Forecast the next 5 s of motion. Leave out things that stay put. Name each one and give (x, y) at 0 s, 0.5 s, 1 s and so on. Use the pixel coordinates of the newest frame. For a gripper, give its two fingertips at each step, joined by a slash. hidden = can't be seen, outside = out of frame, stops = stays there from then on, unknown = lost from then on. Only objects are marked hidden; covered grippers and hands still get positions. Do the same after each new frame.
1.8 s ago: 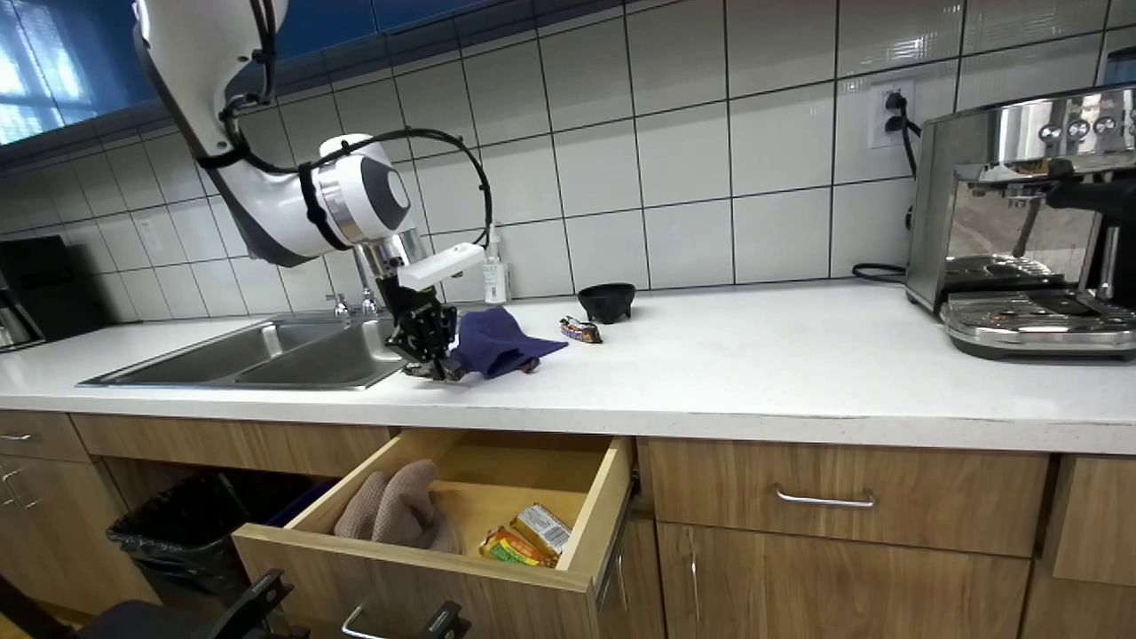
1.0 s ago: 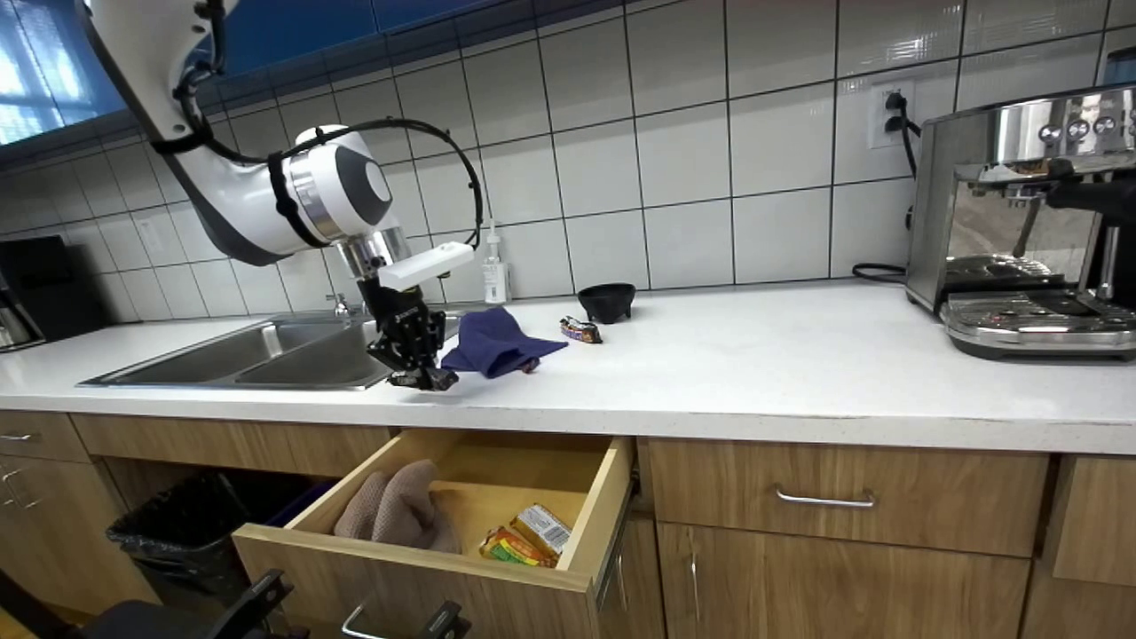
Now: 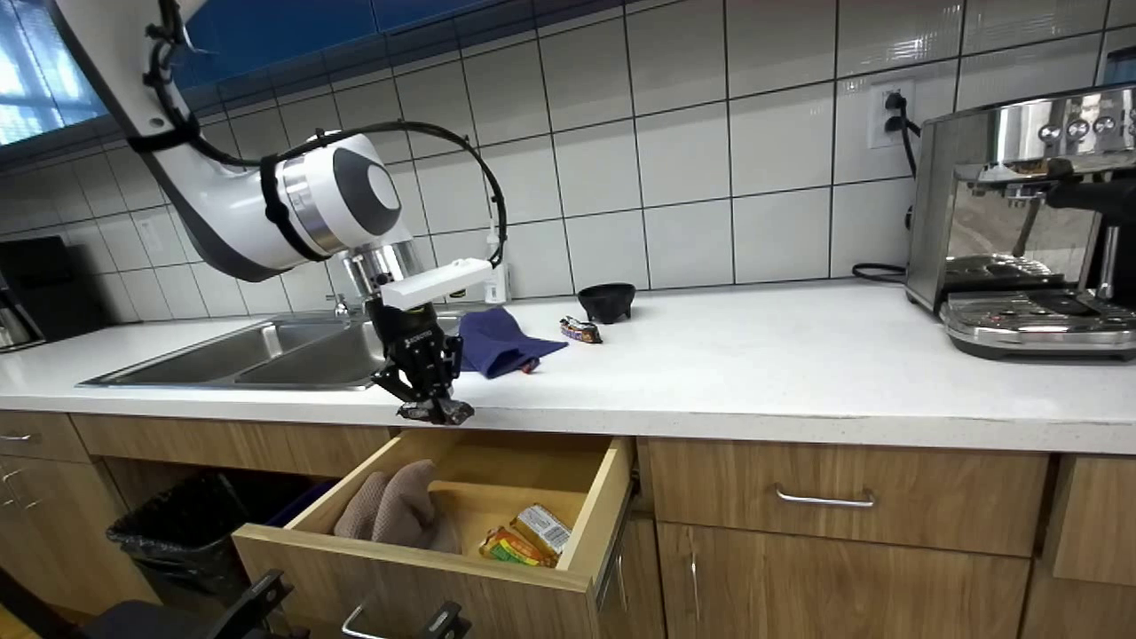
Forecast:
dark brown candy bar: (435, 412) (456, 425) (475, 454) (492, 484) (502, 518) (504, 528) stops
gripper: (448, 416)/(441, 421) (469, 429)/(461, 435) (486, 455)/(478, 461) (500, 489)/(491, 495) (512, 493)/(494, 505) (520, 469)/(472, 500) (512, 438)/(457, 471) (508, 414)/(454, 446) (515, 384)/(464, 415) (526, 352)/(479, 381) (535, 332)/(491, 359)

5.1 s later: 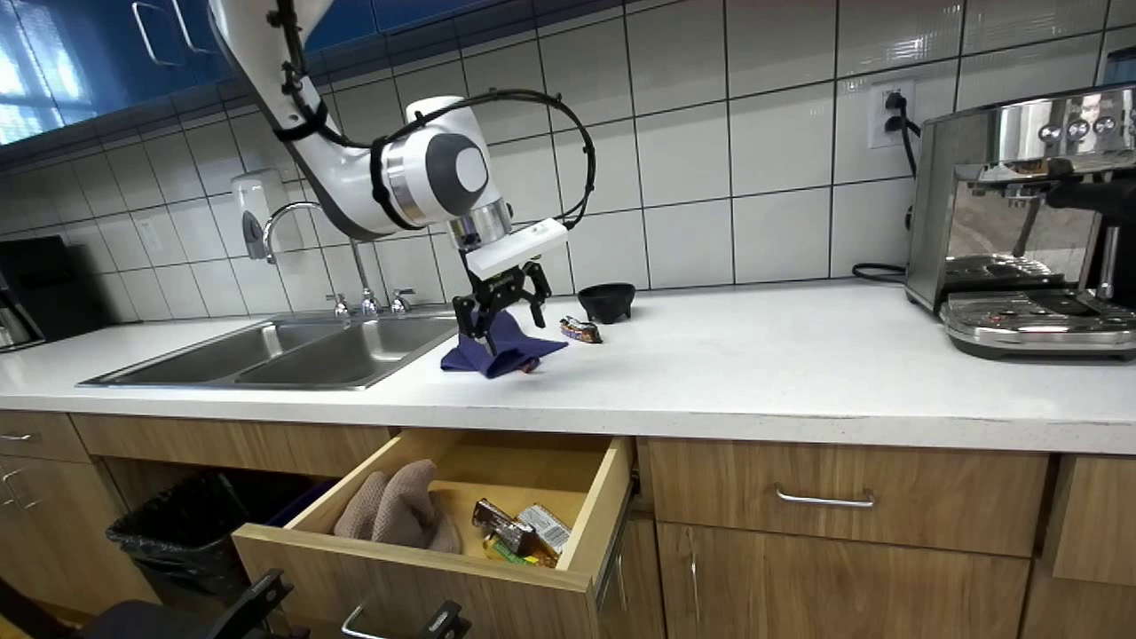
gripper: (539, 327)/(496, 353) (553, 319)/(514, 343) (568, 314)/(532, 337) (580, 312)/(546, 334) (580, 315)/(548, 334) (584, 318)/(551, 335) (588, 320)/(555, 337) (591, 327)/(557, 342) (585, 330)/(563, 340) (577, 327)/(570, 330) (572, 328)/(572, 328)

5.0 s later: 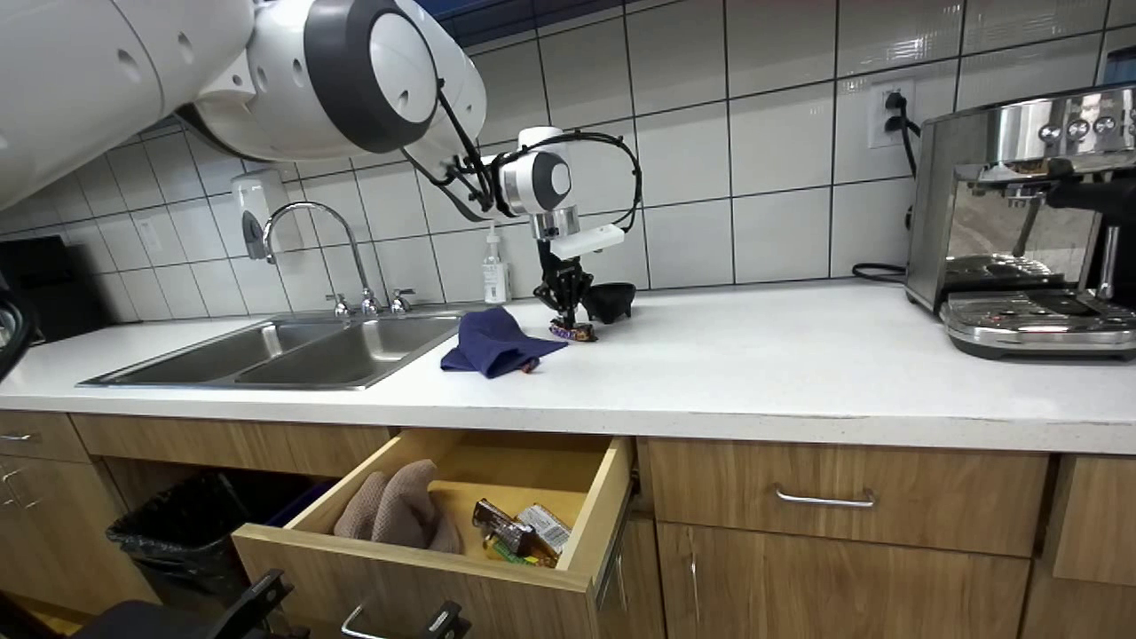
Snickers bar: (573, 330) (568, 330) (564, 321) (557, 315) (545, 321) (528, 329) (511, 343) (494, 360) (478, 378) (474, 401) (475, 423)
gripper: (572, 328)/(572, 328) (567, 327)/(566, 327) (562, 315)/(562, 316) (556, 309)/(555, 309) (543, 315)/(543, 315) (524, 322)/(524, 323) (507, 332)/(507, 332) (487, 347)/(487, 347) (472, 368)/(472, 368) (468, 389)/(467, 389) (468, 414)/(468, 414)

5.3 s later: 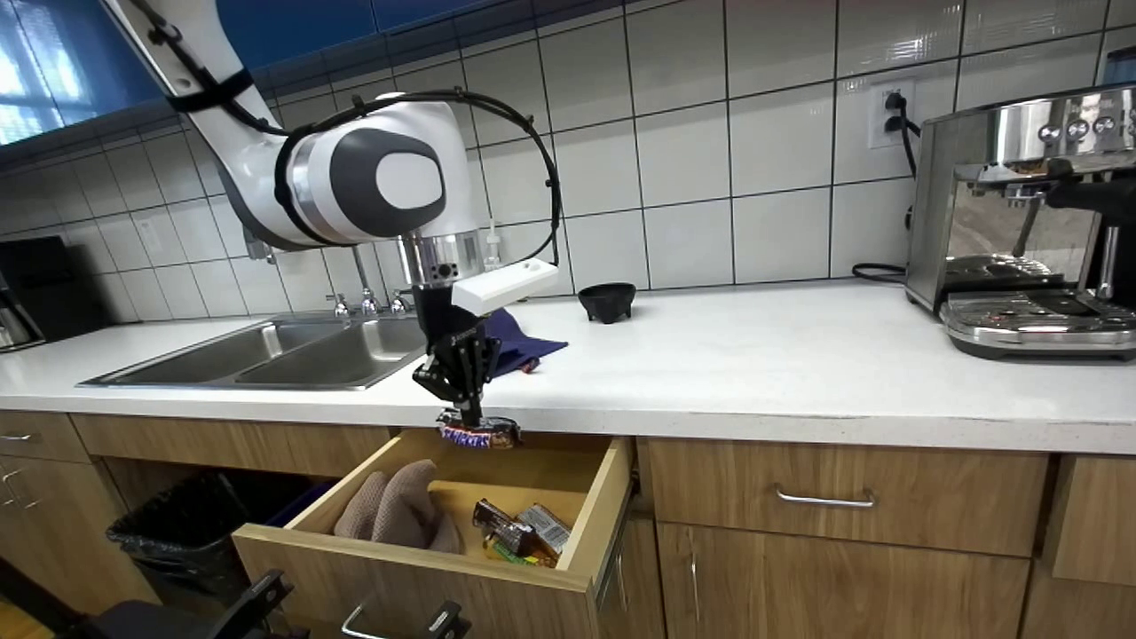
dark brown candy bar: (504, 527) (504, 527) (504, 527) (521, 510) (560, 473) stops
Snickers bar: (479, 433) (491, 455) (500, 473) (498, 500) (471, 544) (451, 545) stops
gripper: (473, 423)/(473, 424) (486, 446)/(486, 446) (492, 467)/(492, 467) (501, 466)/(491, 476) (511, 451)/(477, 480) (514, 447)/(467, 480) (507, 451)/(451, 484) (479, 461)/(409, 491) (468, 461)/(392, 486) (461, 467)/(383, 487) (433, 482)/(349, 496)

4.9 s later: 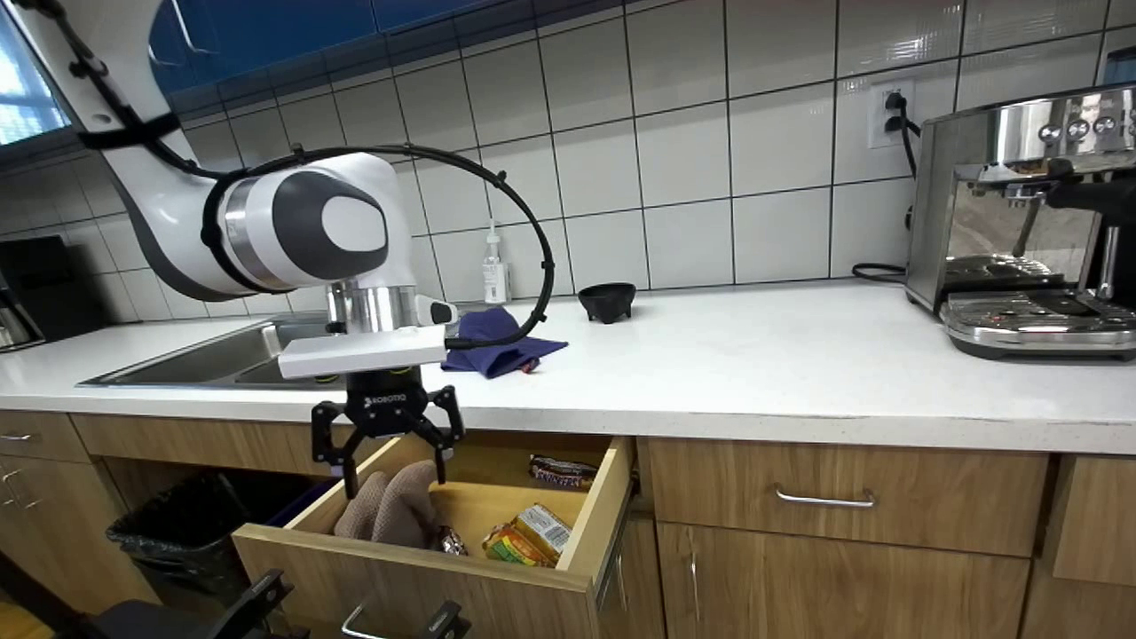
gripper: (439, 480)/(357, 495) (418, 489)/(328, 500) (412, 495)/(321, 504) (413, 496)/(322, 506) (431, 492)/(343, 501) (429, 510)/(341, 515) (418, 530)/(328, 532) (407, 556)/(314, 556) (398, 585)/(304, 583) (411, 591)/(323, 589) (425, 589)/(343, 587)

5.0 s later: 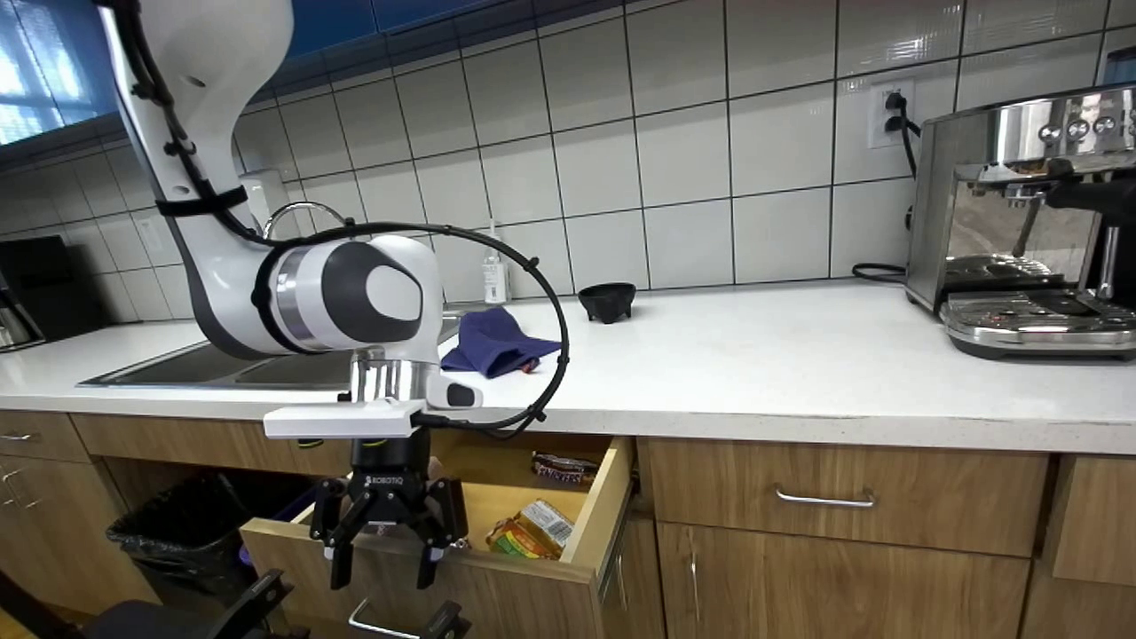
dark brown candy bar: (564, 469) (568, 462) (572, 454) (576, 446) (579, 441) (581, 438) (582, 437) hidden hidden hidden hidden
wooden drawer: (447, 540) (452, 536) (459, 531) (465, 524) (470, 518) (473, 514) stops
gripper: (425, 589)/(343, 587) (435, 577)/(356, 574) (448, 560)/(372, 558) (462, 542)/(390, 542) (469, 537)/(399, 537) (474, 533)/(407, 534) (474, 532)/(407, 533) (472, 526)/(406, 526) (471, 524)/(406, 524) (476, 517)/(412, 518) (477, 516)/(413, 518)

